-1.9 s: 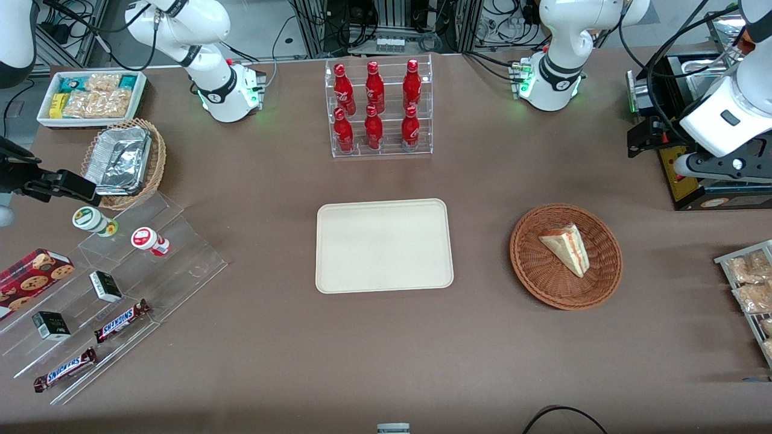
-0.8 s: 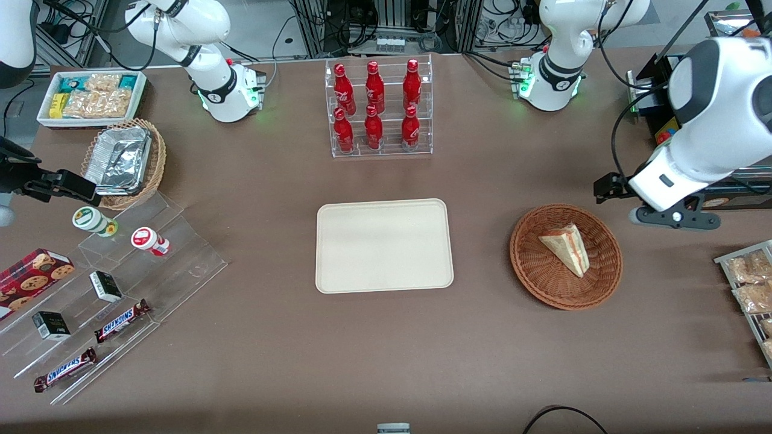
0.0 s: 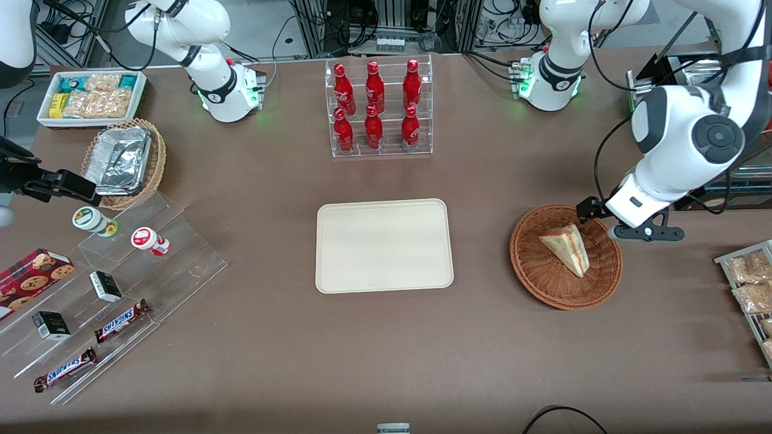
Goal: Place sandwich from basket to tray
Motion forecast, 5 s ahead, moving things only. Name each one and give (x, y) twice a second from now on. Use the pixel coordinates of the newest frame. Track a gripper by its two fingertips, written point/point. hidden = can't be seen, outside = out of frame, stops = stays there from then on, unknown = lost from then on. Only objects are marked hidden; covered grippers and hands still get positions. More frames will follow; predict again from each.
triangular sandwich: (567, 248) (567, 248) (567, 248) (567, 248) (566, 248) (564, 248) (562, 247) (537, 249) (479, 249) (430, 248) (411, 245)
gripper: (583, 220)/(622, 222) (577, 232)/(610, 222) (571, 242)/(594, 222) (567, 245)/(589, 224) (560, 249)/(579, 228) (558, 248)/(571, 235) (558, 242)/(566, 236) (537, 237)/(543, 234) (472, 235)/(478, 234) (417, 237)/(424, 236) (385, 232)/(392, 231)

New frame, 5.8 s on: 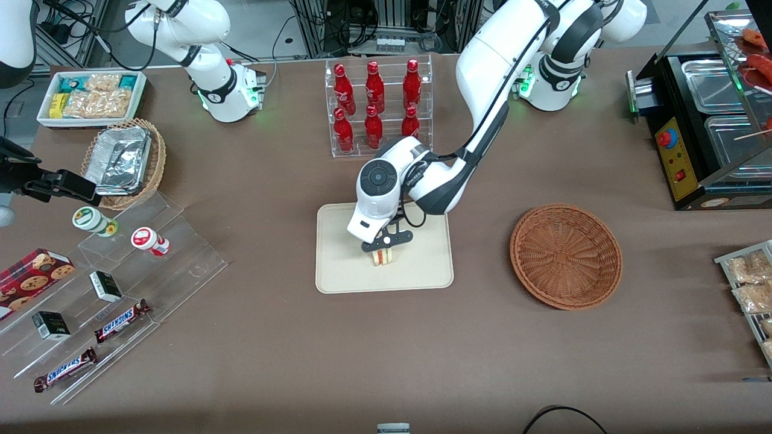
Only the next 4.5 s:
gripper: (375, 229)/(381, 227) (370, 234)/(388, 229) (357, 235)/(389, 226) (357, 226)/(393, 217) (404, 241)/(443, 236) (464, 235)/(505, 236) (519, 213)/(563, 220) (542, 199)/(588, 205) (571, 196)/(618, 200) (605, 174)/(654, 178)

